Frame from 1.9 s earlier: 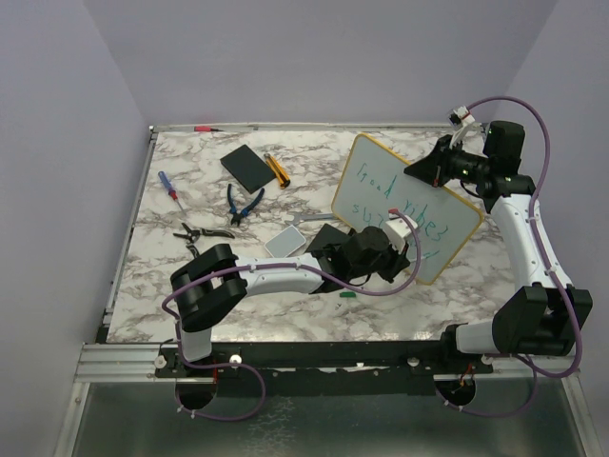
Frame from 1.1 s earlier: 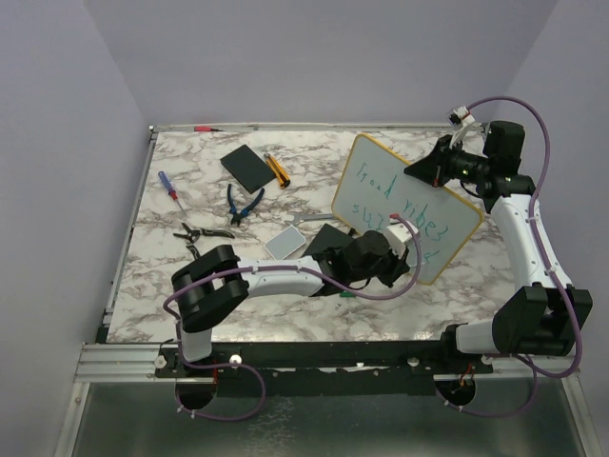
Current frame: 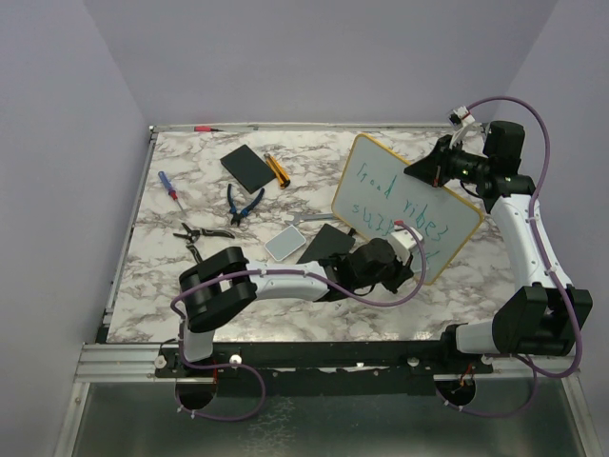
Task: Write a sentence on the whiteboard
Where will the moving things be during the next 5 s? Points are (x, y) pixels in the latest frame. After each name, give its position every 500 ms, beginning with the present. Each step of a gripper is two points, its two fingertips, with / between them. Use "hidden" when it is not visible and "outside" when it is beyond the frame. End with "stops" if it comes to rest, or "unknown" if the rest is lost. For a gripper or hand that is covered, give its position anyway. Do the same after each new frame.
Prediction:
white marker pen: hidden hidden hidden (379, 260) (344, 238) (302, 215) (281, 203) stops
robot's left gripper: (411, 271)/(412, 272) (412, 271)/(413, 272) (407, 266)/(409, 267) (376, 261)/(378, 263) (350, 235)/(352, 236) (307, 203)/(309, 204) (283, 202)/(284, 203) stops
robot's right gripper: (405, 169)/(405, 169) (406, 169)/(406, 169) (405, 170)/(407, 169) (402, 172)/(414, 166) (415, 157)/(437, 150) (421, 147)/(443, 141) (336, 218)/(350, 209) (322, 287)/(338, 286) (332, 294)/(350, 300) (332, 289)/(350, 298) (332, 286)/(351, 295)

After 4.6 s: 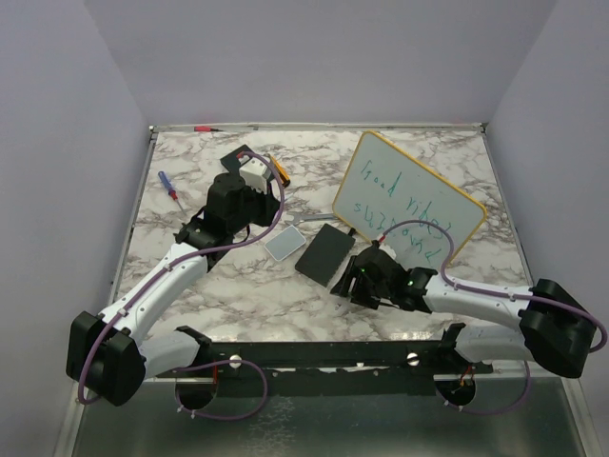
white marker pen: (281, 203) (281, 203) (281, 203) (281, 203) (281, 203) (279, 203) (277, 203) (285, 202) (301, 208) (304, 207) (307, 206)
green marker cap: hidden hidden (344, 291) (344, 291) (344, 291) hidden hidden hidden (343, 195) (336, 193) (329, 191)
robot's left gripper: (278, 202)/(280, 203) (278, 202)/(280, 203) (278, 202)/(280, 203) (278, 202)/(280, 202) (279, 202)/(281, 203) (280, 203)/(281, 203) (276, 203)/(278, 203) (281, 203)/(283, 204) (293, 211)/(295, 213) (298, 210)/(299, 212) (299, 210)/(300, 212)
robot's right gripper: (332, 290)/(350, 298) (332, 285)/(351, 293) (336, 274)/(350, 278) (344, 284)/(356, 287) (345, 286)/(353, 288) (347, 286)/(348, 287) (345, 274)/(345, 274) (349, 219)/(349, 219) (348, 191)/(348, 191) (340, 186)/(340, 186) (332, 188)/(332, 188)

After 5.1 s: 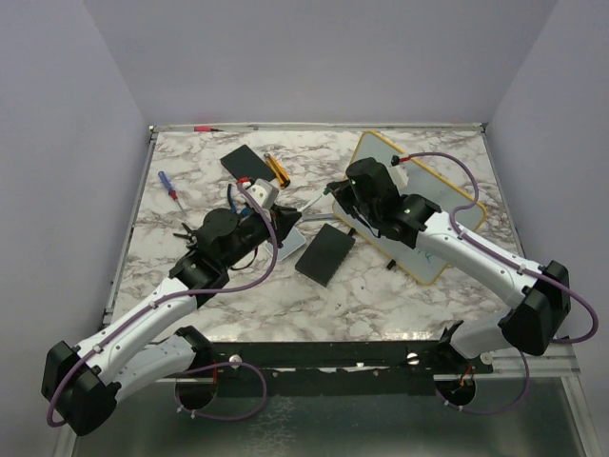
robot's left gripper: (299, 210)/(300, 212) (297, 209)/(298, 210) (296, 208)/(298, 209) (296, 208)/(298, 209) (296, 208)/(298, 209) (296, 208)/(298, 209) (305, 209)/(307, 210) (315, 206)/(317, 207) (317, 202)/(319, 203) stops
robot's right gripper: (332, 188)/(332, 188) (326, 187)/(326, 187) (325, 187)/(325, 187) (323, 186)/(323, 186) (320, 188)/(320, 188) (317, 189)/(317, 189) (319, 192)/(319, 192) (328, 190)/(328, 190) (329, 186)/(329, 186) (332, 186)/(332, 186) (321, 193)/(321, 193)

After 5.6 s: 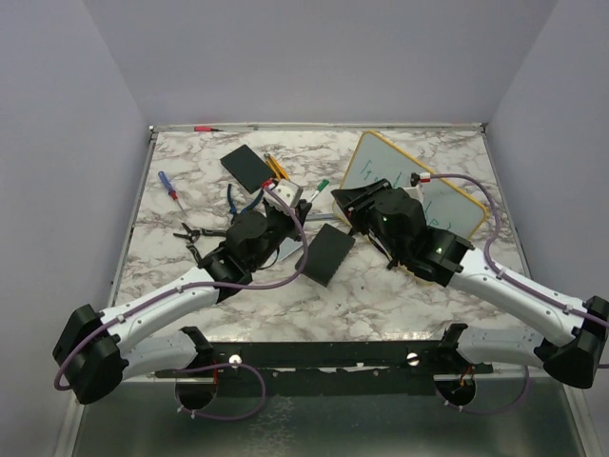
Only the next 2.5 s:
white marker pen: (310, 199) (313, 231) (329, 273) (339, 304) stops
green marker cap: (323, 185) (330, 222) (347, 264) (355, 290) stops
robot's left gripper: (308, 201)/(310, 202) (312, 232)/(314, 233) (338, 292)/(339, 293) (339, 290)/(351, 301) (309, 221)/(339, 232) (208, 165)/(243, 160)
robot's right gripper: (335, 191)/(339, 199) (372, 176)/(402, 191) (380, 160)/(417, 163) (389, 144)/(428, 143) (441, 121)/(478, 129) (471, 151)/(507, 165)

